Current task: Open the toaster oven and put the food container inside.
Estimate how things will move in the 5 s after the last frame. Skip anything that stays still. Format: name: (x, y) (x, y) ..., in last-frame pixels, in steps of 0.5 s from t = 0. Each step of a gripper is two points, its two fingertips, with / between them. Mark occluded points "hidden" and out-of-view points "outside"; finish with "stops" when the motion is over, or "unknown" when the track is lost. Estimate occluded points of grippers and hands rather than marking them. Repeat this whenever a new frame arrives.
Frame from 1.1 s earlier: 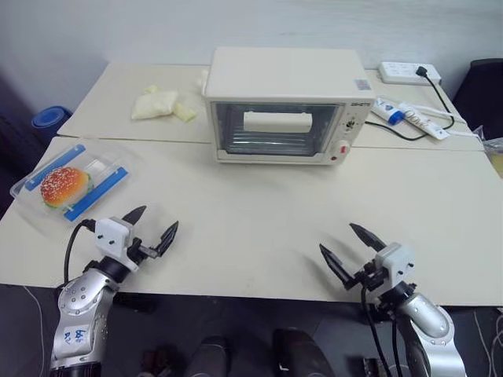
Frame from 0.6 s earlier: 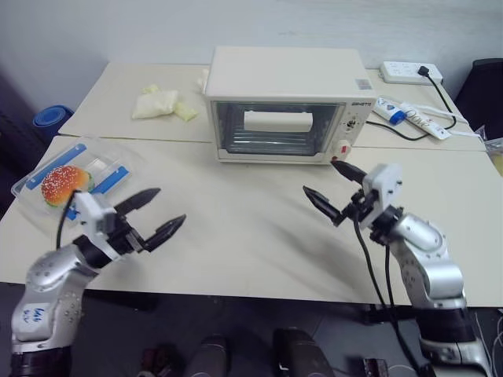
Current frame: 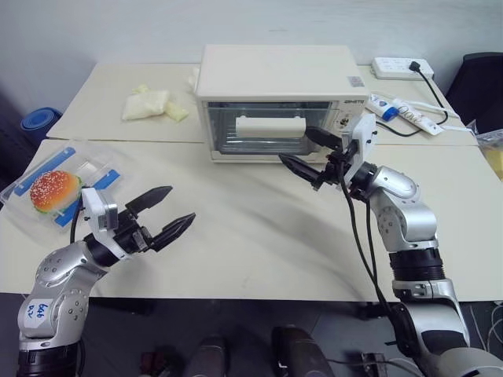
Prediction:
glass oven door with white handle: (270, 132) (268, 151) (268, 171) (266, 188) (266, 188) (274, 188) (267, 188) (264, 188) (267, 188) stops
clear food container with blue clips: (63, 185) (62, 185) (65, 184) (66, 184) (66, 184) (76, 178) (64, 184) (63, 186) (89, 186) (164, 179) (249, 166)
toy hamburger: (56, 192) (55, 191) (58, 190) (60, 189) (60, 189) (70, 184) (57, 190) (51, 191) (80, 185) (153, 173) (234, 160)
left gripper: (173, 187)/(196, 213) (189, 182)/(205, 199) (213, 178)/(220, 186) (204, 191)/(209, 194) (97, 202)/(123, 207) outside (26, 192)/(29, 197) (29, 200)/(31, 205) (47, 195)/(51, 202) (115, 169)/(118, 182) (200, 146)/(203, 160)
right gripper: (304, 129)/(278, 155) (314, 159)/(289, 186) (328, 189)/(305, 216) (354, 200)/(329, 226) (330, 179)/(311, 211) (297, 185)/(284, 225) (297, 186)/(282, 226) (302, 184)/(285, 220) (310, 183)/(292, 220) (335, 193)/(314, 228) (363, 213)/(337, 244)

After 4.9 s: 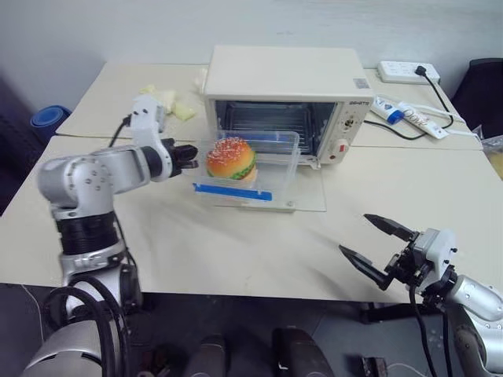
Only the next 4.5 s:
glass oven door with white handle: (269, 188) (271, 187) (272, 187) (273, 187) (268, 187) (264, 186) (267, 187) (264, 187) (264, 178) (271, 137)
clear food container with blue clips: (246, 166) (259, 169) (262, 169) (266, 162) (268, 140) (264, 128) (268, 124) (265, 124) (263, 124) (268, 123)
toy hamburger: (231, 159) (246, 162) (250, 162) (254, 156) (256, 137) (252, 125) (256, 119) (252, 119) (251, 119) (256, 117)
left gripper: (196, 148)/(199, 163) (216, 138)/(218, 144) (180, 175)/(188, 179) (219, 190)/(221, 193) (224, 161)/(227, 163) (215, 151)/(221, 152) (187, 165)/(192, 168) (186, 191)/(195, 223) (175, 196)/(187, 229) (155, 176)/(175, 201)
right gripper: (364, 214)/(339, 245) (357, 209)/(330, 239) (318, 220)/(309, 233) (284, 192)/(282, 196) (281, 167)/(281, 171) (274, 152)/(273, 155) (277, 155)/(276, 157) (324, 188)/(323, 190) (311, 191)/(310, 194) (319, 137)/(314, 142)

